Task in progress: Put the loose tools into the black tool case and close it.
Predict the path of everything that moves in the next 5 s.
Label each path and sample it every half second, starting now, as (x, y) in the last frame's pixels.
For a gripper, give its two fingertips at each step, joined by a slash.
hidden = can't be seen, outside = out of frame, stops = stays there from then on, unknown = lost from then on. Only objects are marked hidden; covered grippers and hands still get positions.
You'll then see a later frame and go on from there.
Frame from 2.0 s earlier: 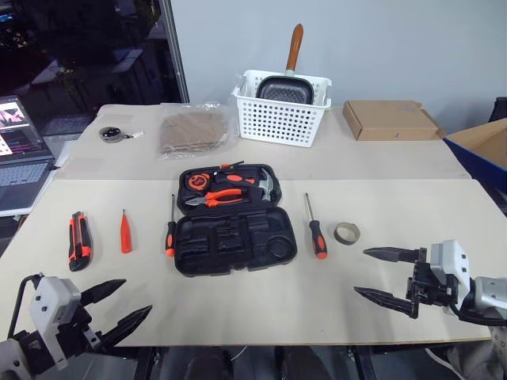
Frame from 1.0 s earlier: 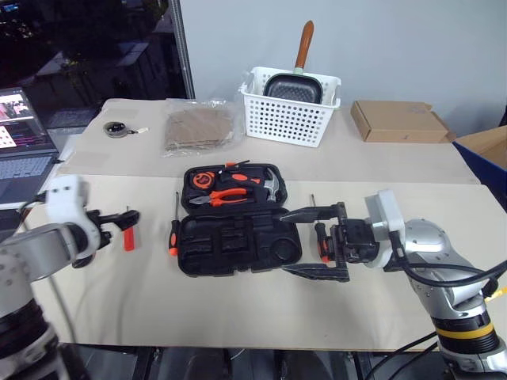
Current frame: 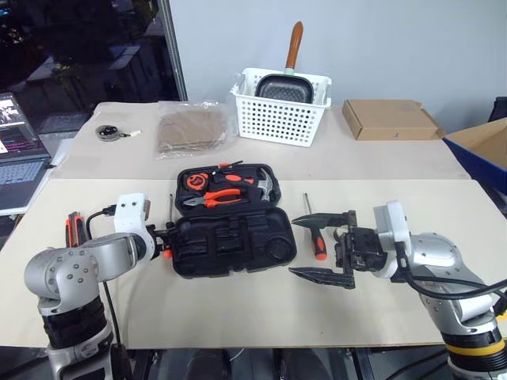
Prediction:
black and orange screwdriver: (170, 230) (166, 234) (152, 226) (148, 224) (149, 216) (159, 191) (182, 206) (205, 220) stops
left gripper: (157, 231)/(179, 230) (162, 235)/(173, 235) (151, 228)/(157, 225) (141, 233)/(151, 234) (140, 225)/(161, 231) (157, 198)/(163, 202) (172, 208)/(175, 214) (187, 219)/(188, 226) (194, 217)/(195, 224) (211, 208)/(214, 211) (211, 218)/(213, 222)
right gripper: (292, 222)/(288, 269) (292, 221)/(288, 268) (292, 221)/(288, 268) (289, 217)/(285, 264) (290, 217)/(286, 263) (296, 219)/(290, 265) (312, 222)/(304, 266) (328, 224)/(319, 267) (339, 227)/(331, 269) (340, 226)/(329, 268) (339, 222)/(328, 263)

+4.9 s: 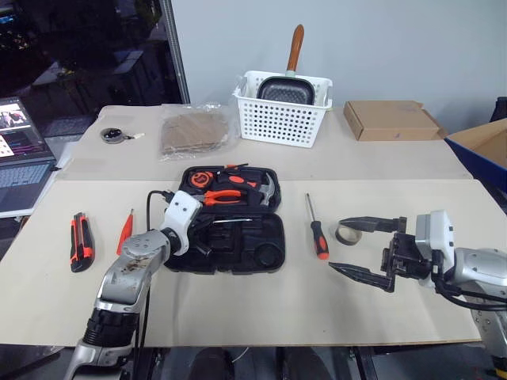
black and orange screwdriver: (317, 232) (313, 233) (318, 234) (321, 233) (311, 229) (241, 223) (243, 228) (247, 231) (245, 233) stops
red voltage tester pen: (126, 234) (127, 237) (126, 234) hidden hidden (121, 234) (122, 233) (123, 233) (119, 235) (115, 237) (115, 238)
orange and black utility knife: (82, 242) (84, 248) (81, 241) (80, 241) (79, 242) (76, 243) (77, 242) (78, 241) (73, 244) (69, 247) (69, 248)
left gripper: (212, 218)/(214, 221) (209, 221)/(212, 224) (215, 211)/(226, 226) (216, 224)/(227, 260) (199, 235)/(215, 279) (152, 260)/(173, 305) (141, 259)/(166, 305) (137, 256)/(164, 301) (139, 256)/(166, 300) (139, 260)/(164, 304) (137, 268)/(160, 312)
right gripper: (339, 222)/(329, 264) (337, 221)/(326, 260) (339, 223)/(318, 249) (324, 226)/(313, 239) (313, 224)/(308, 231) (257, 221)/(255, 229) (257, 224)/(256, 233) (260, 227)/(259, 235) (246, 218)/(245, 232) (239, 216)/(239, 226) (242, 225)/(241, 230)

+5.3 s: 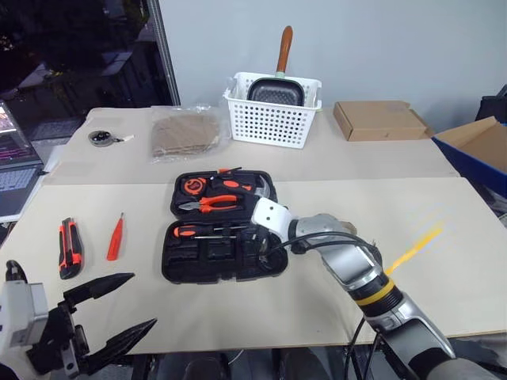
red voltage tester pen: (116, 238) (115, 238) (119, 236) (122, 234) (133, 228) (171, 218) (210, 238) (207, 246) stops
left gripper: (135, 274)/(157, 319) (119, 263)/(149, 292) (92, 247)/(130, 253) (88, 238)/(120, 237) (127, 227)/(140, 229) (167, 217)/(171, 222) (198, 236)/(201, 243) (195, 244)/(198, 251) (195, 244)/(198, 251) (194, 244)/(197, 251) (204, 243)/(206, 248)
right gripper: (242, 230)/(241, 235) (239, 225)/(237, 237) (247, 211)/(244, 244) (256, 208)/(255, 253) (267, 210)/(264, 253) (279, 213)/(273, 254) (298, 226)/(290, 267) (301, 229)/(292, 269) (302, 226)/(292, 266) (302, 229)/(292, 270) (302, 234)/(295, 276)

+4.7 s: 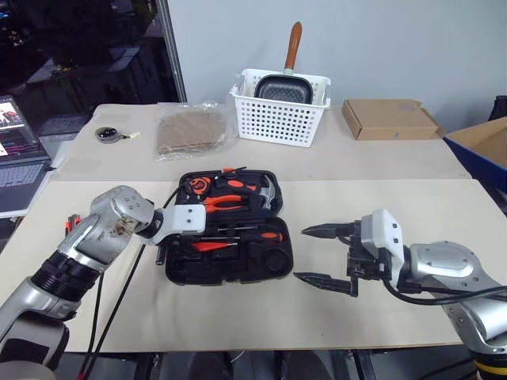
orange and black utility knife: (76, 244) hidden (78, 243) (77, 245) (79, 244) (77, 244) (78, 240) (110, 227) (220, 258) (218, 267) (215, 270)
left gripper: (193, 244)/(196, 252) (211, 242)/(212, 245) (214, 238)/(216, 241) (207, 237)/(209, 240) (138, 220)/(162, 222) (63, 233)/(97, 230) (72, 244)/(97, 243) (102, 238)/(116, 238) (198, 258)/(203, 272) (196, 265)/(200, 279) (191, 263)/(195, 282)
right gripper: (301, 232)/(293, 274) (303, 235)/(296, 277) (301, 234)/(295, 275) (301, 233)/(294, 275) (292, 226)/(286, 269) (282, 222)/(279, 266) (280, 223)/(279, 267) (287, 225)/(284, 269) (305, 230)/(300, 273) (325, 237)/(323, 282) (326, 235)/(324, 279)

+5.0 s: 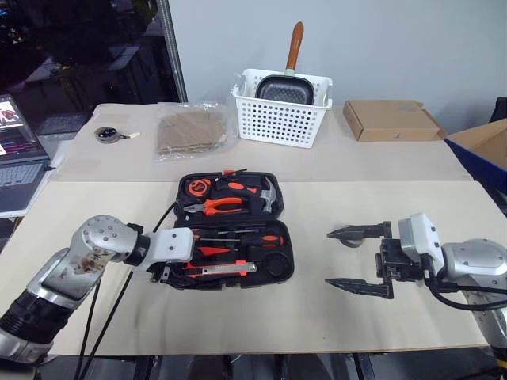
left gripper: (191, 263)/(195, 282) (203, 266)/(207, 277) (215, 269)/(219, 273) (227, 245)/(231, 249) (221, 260)/(223, 264) (228, 258)/(231, 262) (221, 251)/(223, 254) (219, 251)/(221, 254) (222, 241)/(229, 262) (227, 227)/(239, 271) (231, 218)/(243, 267)
right gripper: (326, 235)/(324, 279) (324, 234)/(322, 278) (322, 233)/(319, 276) (324, 235)/(321, 278) (323, 234)/(321, 277) (324, 235)/(321, 278) (323, 237)/(320, 280) (322, 236)/(318, 279) (338, 237)/(330, 269) (359, 238)/(345, 257) (352, 234)/(345, 242)

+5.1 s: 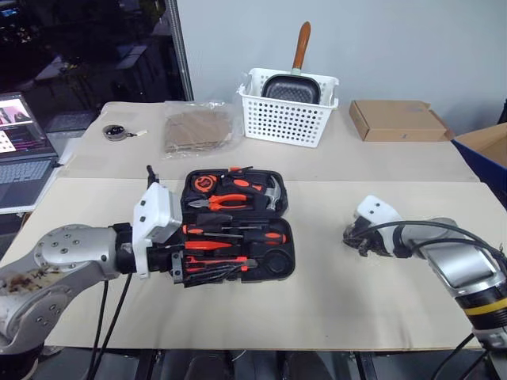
black tool case: (233, 226) (228, 226) (231, 226) (233, 227) (231, 227) (230, 227) (224, 228) (227, 223) (238, 188) (241, 228) (252, 255)
black and orange screwdriver: (215, 227) (210, 229) (213, 227) (215, 229) (212, 229) (212, 228) (206, 230) (208, 226) (221, 202) (225, 228) (231, 240)
black and orange screwdriver: (250, 237) (245, 237) (248, 237) (250, 238) (248, 239) (247, 238) (243, 240) (245, 235) (255, 213) (260, 241) (272, 257)
red voltage tester pen: (205, 245) (200, 246) (204, 245) (205, 246) (203, 247) (201, 246) (196, 249) (200, 244) (212, 219) (214, 244) (223, 252)
orange and black utility knife: (218, 264) (214, 266) (215, 265) (217, 267) (215, 268) (213, 267) (208, 271) (211, 264) (222, 238) (222, 264) (231, 275)
roll of black tape: (356, 237) (311, 226) (274, 259) (277, 262) (275, 265) (274, 264) (271, 266) (272, 260) (281, 237) (283, 269) (292, 288)
left gripper: (232, 217)/(244, 265) (223, 218)/(237, 267) (150, 262)/(159, 314) (143, 264)/(155, 314) (132, 203)/(163, 217) (176, 188)/(183, 192) (184, 190)/(187, 195) (180, 186)/(181, 192) (183, 154)/(185, 159) (171, 195)/(179, 209) (146, 204)/(165, 233)
right gripper: (349, 234)/(345, 239) (308, 230)/(303, 235) (275, 260)/(272, 266) (279, 260)/(276, 268) (261, 203)/(252, 222) (276, 188)/(270, 194) (278, 188)/(274, 193) (281, 184)/(278, 189) (301, 160)/(298, 164) (312, 209)/(309, 215) (330, 249)/(327, 260)

